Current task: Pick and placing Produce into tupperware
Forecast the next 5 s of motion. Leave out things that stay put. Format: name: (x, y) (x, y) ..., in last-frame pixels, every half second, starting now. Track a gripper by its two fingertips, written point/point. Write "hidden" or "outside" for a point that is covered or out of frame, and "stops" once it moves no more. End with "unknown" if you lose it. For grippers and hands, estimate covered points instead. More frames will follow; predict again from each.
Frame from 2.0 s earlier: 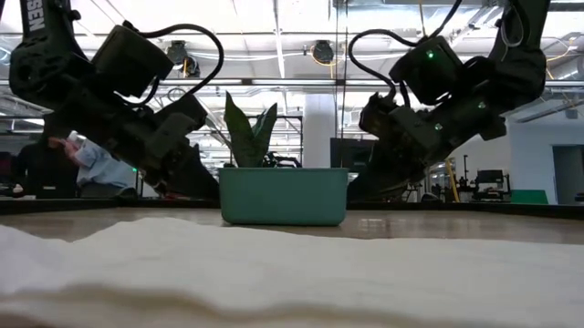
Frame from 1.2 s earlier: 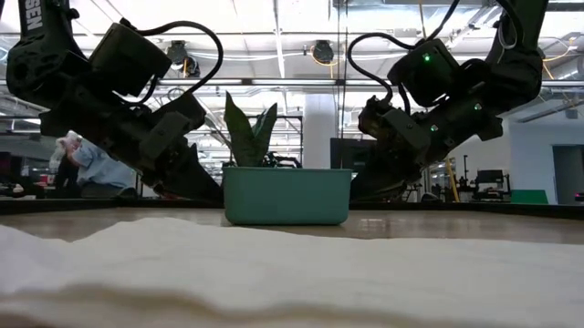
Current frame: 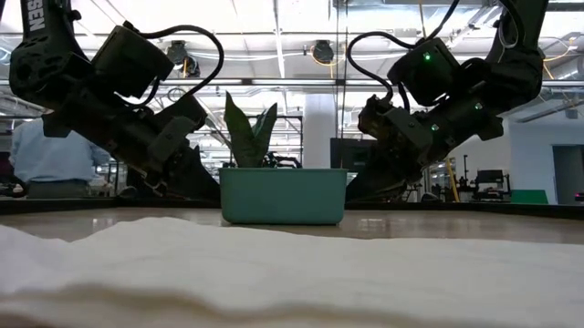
robot's left gripper: (234, 197)/(234, 197) (233, 199)/(233, 199) (229, 198)/(229, 198) (221, 181)/(221, 180) (220, 185)/(220, 185) (213, 196)/(213, 196) (199, 202)/(199, 202) (184, 144)/(184, 144) (164, 119)/(164, 119) (152, 109)/(152, 109) (143, 88)/(143, 88)
robot's right gripper: (336, 197)/(336, 197) (337, 198)/(337, 198) (337, 198)/(337, 198) (335, 196)/(335, 196) (333, 193)/(333, 193) (338, 199)/(338, 199) (350, 191)/(350, 191) (383, 138)/(383, 138) (404, 116)/(404, 116) (411, 97)/(411, 97) (418, 83)/(418, 83)

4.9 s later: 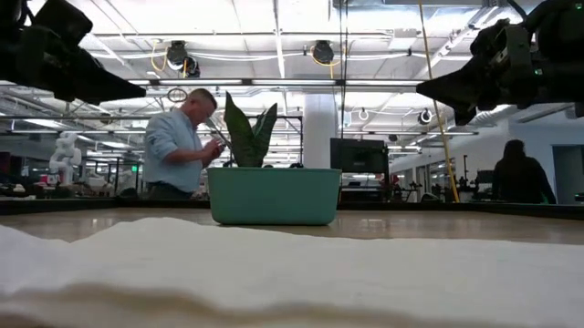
robot's left gripper: (145, 93)/(145, 93) (134, 58)/(134, 58) (134, 53)/(134, 53) (132, 59)/(132, 59) (131, 58)/(131, 58) (140, 73)/(140, 73) (141, 80)/(141, 80) (141, 82)/(140, 82) (141, 83)/(140, 82) (142, 77)/(141, 76) (142, 76)/(141, 75)
robot's right gripper: (416, 88)/(416, 88) (430, 62)/(430, 62) (439, 63)/(439, 63) (449, 63)/(449, 63) (450, 68)/(450, 68) (450, 76)/(450, 76) stops

